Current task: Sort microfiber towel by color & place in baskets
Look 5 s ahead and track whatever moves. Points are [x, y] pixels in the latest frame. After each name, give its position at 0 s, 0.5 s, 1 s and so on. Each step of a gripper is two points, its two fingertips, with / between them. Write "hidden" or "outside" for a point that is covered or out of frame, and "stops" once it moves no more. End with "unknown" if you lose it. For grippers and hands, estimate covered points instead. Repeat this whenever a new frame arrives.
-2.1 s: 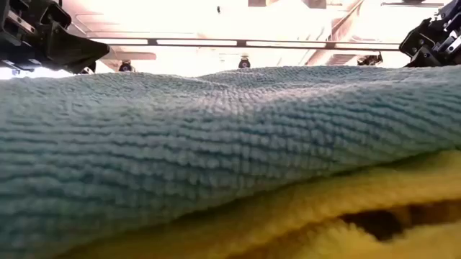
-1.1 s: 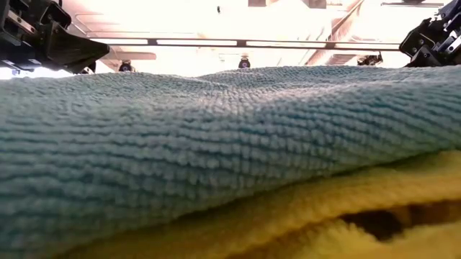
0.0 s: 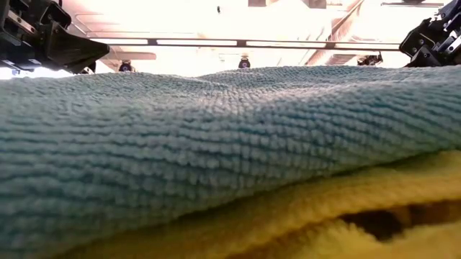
blue microfiber towel: hidden hidden hidden hidden hidden hidden hidden hidden hidden [48, 38] [42, 30]
robot's left gripper: [108, 49]/[108, 49] [108, 49]/[108, 49] [112, 46]/[112, 46] [124, 26]/[124, 26] [90, 44]/[90, 43] [70, 75]/[64, 67] [38, 105]/[22, 98] [18, 127]/[5, 125] [17, 71]/[17, 71] outside outside

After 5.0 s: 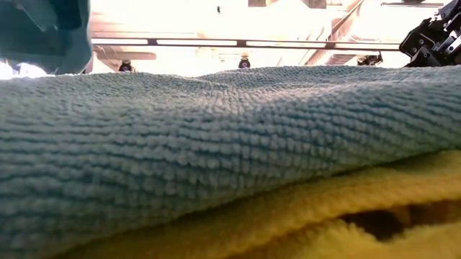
robot's left gripper: outside outside outside outside outside outside outside outside outside [46, 15]/outside [127, 24]/[130, 11]

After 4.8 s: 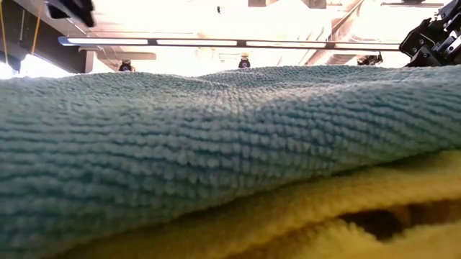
robot's left gripper: [96, 25]/[95, 11] [142, 30]/[145, 19] [127, 61]/[127, 55] [104, 44]/[101, 36] [96, 52]/[91, 45] [95, 48]/[90, 41] [95, 47]/[89, 40] [100, 40]/[95, 32] [100, 41]/[95, 33] [107, 44]/[104, 38] [108, 44]/[107, 39]
robot's right gripper: [380, 86]/[380, 86] [370, 73]/[370, 73] [348, 48]/[348, 48] [286, 51]/[286, 51] [245, 86]/[247, 88] [245, 137]/[248, 136] [244, 122]/[244, 122] [231, 57]/[231, 57] [234, 57]/[234, 57] [236, 99]/[236, 99] [237, 145]/[237, 145]

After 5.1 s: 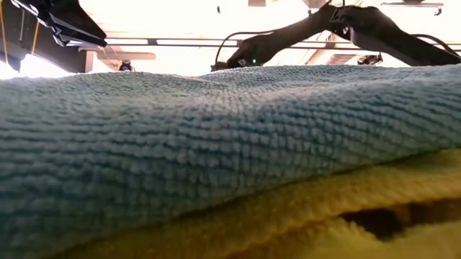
blue microfiber towel: [205, 140] [205, 140] [205, 140] [205, 140] [205, 140] [205, 140] [205, 140] [205, 140] [205, 140] [204, 125] [228, 64]
robot's left gripper: [108, 44]/[107, 39] [108, 45]/[107, 39] [107, 45]/[107, 38] [107, 44]/[105, 38] [108, 50]/[107, 43] [129, 62]/[129, 55] [168, 47]/[165, 38] [189, 67]/[186, 53] [169, 88]/[157, 72] [155, 152]/[149, 147] outside
robot's right gripper: [237, 148]/[237, 148] [232, 150]/[235, 151] [234, 114]/[242, 116] [240, 76]/[241, 76] [248, 75]/[248, 75] [324, 74]/[324, 74] [374, 104]/[374, 104] [386, 95]/[386, 95] [423, 59]/[423, 59] [439, 56]/[439, 56] [428, 60]/[428, 60]

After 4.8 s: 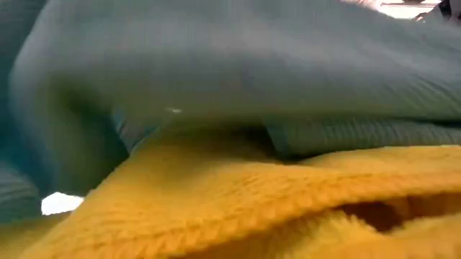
blue microfiber towel: [203, 78] [277, 37] [52, 27] [4, 52] hidden hidden hidden hidden hidden hidden hidden
robot's right gripper: [436, 61]/[436, 61] [426, 59]/[426, 59] [417, 57]/[417, 57] [380, 52]/[380, 52] [364, 59]/[364, 59] [359, 59]/[359, 59] [360, 58]/[360, 58] stops

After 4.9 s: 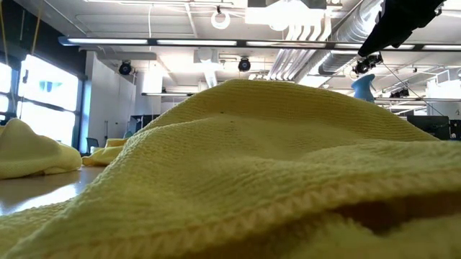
yellow microfiber towel: hidden hidden hidden hidden hidden hidden hidden hidden hidden [354, 106] [290, 68]
robot's left gripper: outside outside outside outside [79, 8]/outside [143, 35]/[144, 29] [149, 47]/[150, 44] [142, 45]/[142, 43] [123, 47]/[123, 45] [119, 59]/[119, 56] [119, 59]/[119, 57]
robot's right gripper: [361, 55]/[361, 55] [361, 55]/[361, 55] [359, 55]/[359, 55] [349, 46]/[349, 46] [335, 73]/[335, 74] [377, 115]/[383, 117] [397, 121]/[409, 120] [412, 146]/[425, 141] [408, 134]/[409, 134] [327, 43]/[327, 43] outside

